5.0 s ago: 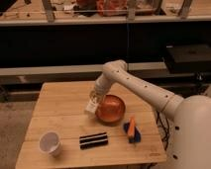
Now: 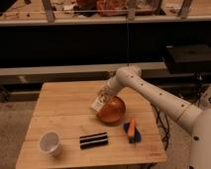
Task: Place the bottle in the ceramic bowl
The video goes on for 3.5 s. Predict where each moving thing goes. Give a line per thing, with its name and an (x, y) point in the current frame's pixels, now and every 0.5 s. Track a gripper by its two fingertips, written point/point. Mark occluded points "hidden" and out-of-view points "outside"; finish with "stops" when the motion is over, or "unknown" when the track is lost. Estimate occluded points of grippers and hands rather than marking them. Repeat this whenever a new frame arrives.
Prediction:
robot's right gripper: (101, 96)/(99, 95) (101, 96)/(100, 95) (102, 96)/(100, 95) (102, 96)/(101, 94) (102, 96)/(101, 94) (104, 97)/(100, 93) (110, 100)/(95, 90) (112, 100)/(95, 89)

